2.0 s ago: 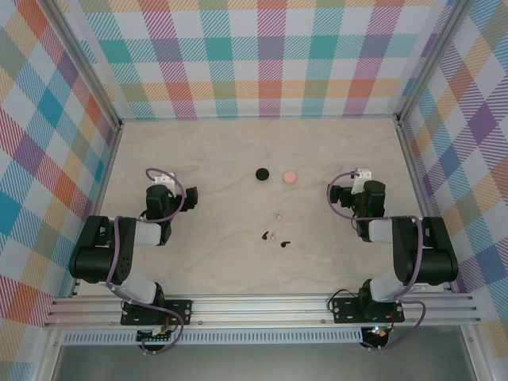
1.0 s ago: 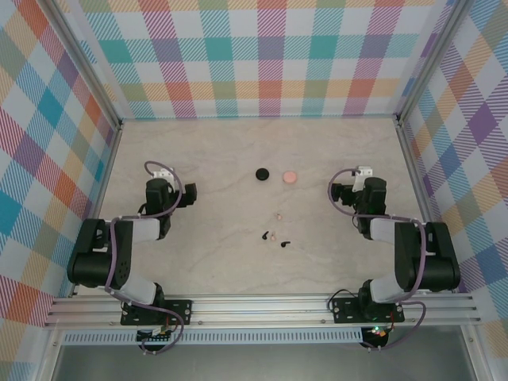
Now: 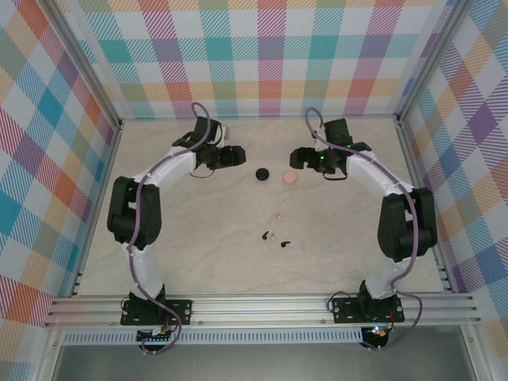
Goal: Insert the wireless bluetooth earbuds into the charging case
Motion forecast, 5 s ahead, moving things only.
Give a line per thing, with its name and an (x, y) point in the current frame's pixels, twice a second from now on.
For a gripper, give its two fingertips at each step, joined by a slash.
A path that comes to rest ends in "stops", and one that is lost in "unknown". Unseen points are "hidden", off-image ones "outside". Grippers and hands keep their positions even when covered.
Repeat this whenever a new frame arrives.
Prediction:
black round charging case: (262, 174) (262, 174) (262, 174) (261, 175) (258, 178) (256, 178) (256, 178) (256, 178) (255, 179) (258, 184) (258, 186)
robot's left gripper: (226, 162)/(242, 159) (247, 155)/(255, 152) (255, 163)/(259, 161) (257, 169)/(258, 169) (249, 182)/(251, 182) (245, 190)/(248, 190) (235, 173)/(238, 172) (246, 172)/(251, 170) (247, 176)/(252, 174) (245, 188)/(250, 187) (245, 193)/(250, 192)
robot's right gripper: (292, 162)/(314, 165) (271, 172)/(272, 172) (270, 179)/(271, 179) (269, 179)/(270, 179) (267, 177)/(268, 177) (264, 176)/(266, 176) (267, 179)/(268, 180) (266, 181)/(267, 181) (264, 181)/(265, 181) stops

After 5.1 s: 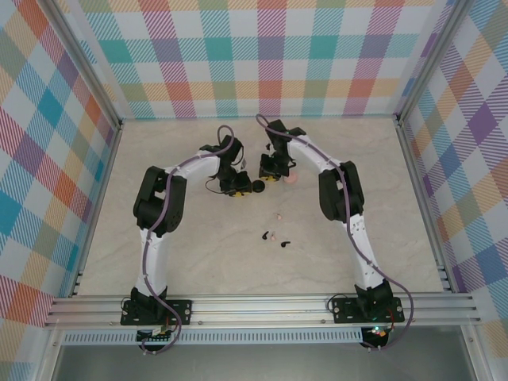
black round charging case: (258, 186) (258, 186) (258, 186) (258, 186) (258, 186) (258, 186) (258, 185) (259, 184) (260, 182) (262, 183) (264, 170)
robot's left gripper: (243, 194)/(248, 193) (236, 187)/(244, 184) (242, 190)/(249, 185) (246, 189)/(252, 184) (250, 189)/(256, 185) (253, 189)/(259, 184) (254, 188)/(259, 184) (256, 186)/(260, 182) (258, 184)/(262, 180) (260, 182)/(262, 179) (261, 170)/(263, 168)
robot's right gripper: (263, 178)/(267, 179) (269, 174)/(275, 176) (263, 177)/(269, 180) (262, 182)/(267, 185) (262, 183)/(265, 185) (262, 183)/(265, 185) (262, 182)/(265, 184) (263, 182)/(267, 184) (264, 181)/(267, 183) (265, 182)/(271, 185) (279, 166)/(286, 172)

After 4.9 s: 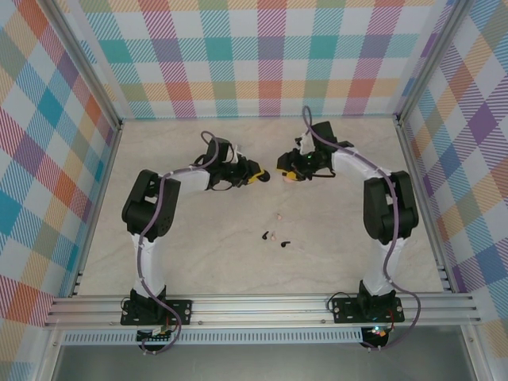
black round charging case: (264, 175) (264, 150) (266, 145) (268, 145) (268, 144) (268, 147) (268, 148) (267, 147) (266, 146) (269, 150) (272, 157)
robot's left gripper: (260, 175)/(262, 172) (261, 147)/(263, 145) (264, 144)/(266, 142) (267, 144)/(269, 143) (267, 143)/(269, 141) (267, 149)/(270, 147) (268, 151)/(270, 150) (267, 151)/(269, 150) (265, 145)/(267, 147) (269, 151)/(270, 155) (270, 156)/(271, 160)
robot's right gripper: (276, 169)/(283, 174) (281, 150)/(288, 156) (273, 146)/(277, 150) (270, 145)/(273, 149) (271, 144)/(272, 146) (271, 146)/(271, 148) (270, 147)/(271, 149) (269, 147)/(273, 150) (275, 151)/(284, 149) (273, 158)/(283, 155) (274, 159)/(284, 156)

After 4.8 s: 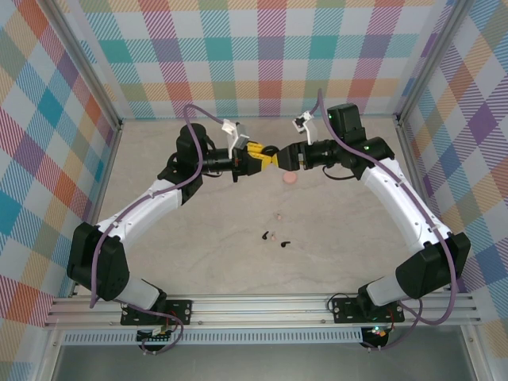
black round charging case: (271, 155) (274, 160) (275, 157) (275, 156) (271, 164) (268, 169) (265, 171) (264, 173) stops
black earbud: (285, 244) (285, 244) (285, 244) (285, 244) (285, 244) (285, 244) (285, 244) (285, 244) hidden (312, 229) (312, 228)
robot's left gripper: (270, 155)/(271, 159) (273, 163)/(273, 168) (274, 160)/(275, 164) (273, 159)/(274, 163) (268, 166)/(268, 170) (266, 173)/(267, 178) (264, 175)/(265, 179) (262, 177)/(263, 182) stops
robot's right gripper: (274, 159)/(284, 156) (277, 153)/(289, 149) (281, 148)/(293, 145) (298, 155)/(312, 154) (292, 200)/(305, 201) (281, 225)/(291, 225) (278, 240)/(289, 237) (280, 245)/(291, 241) (283, 244)/(293, 240) (298, 232)/(307, 231) (298, 229)/(313, 229)

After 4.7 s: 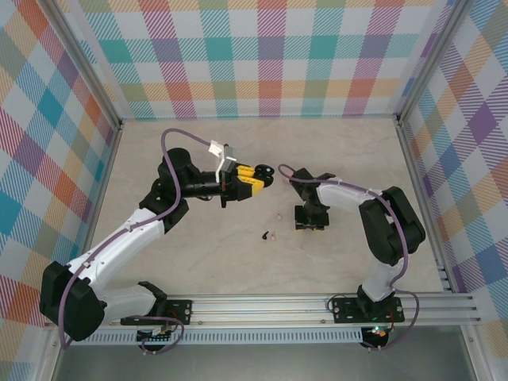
robot's right gripper: (302, 229)/(312, 229) (300, 230)/(314, 228) (301, 229)/(312, 226) (305, 224)/(311, 223) (303, 224)/(312, 223) (302, 223)/(311, 223) (304, 223)/(310, 223) (303, 218)/(308, 218) (296, 196)/(301, 196) (292, 181)/(297, 180) (285, 165)/(290, 163)

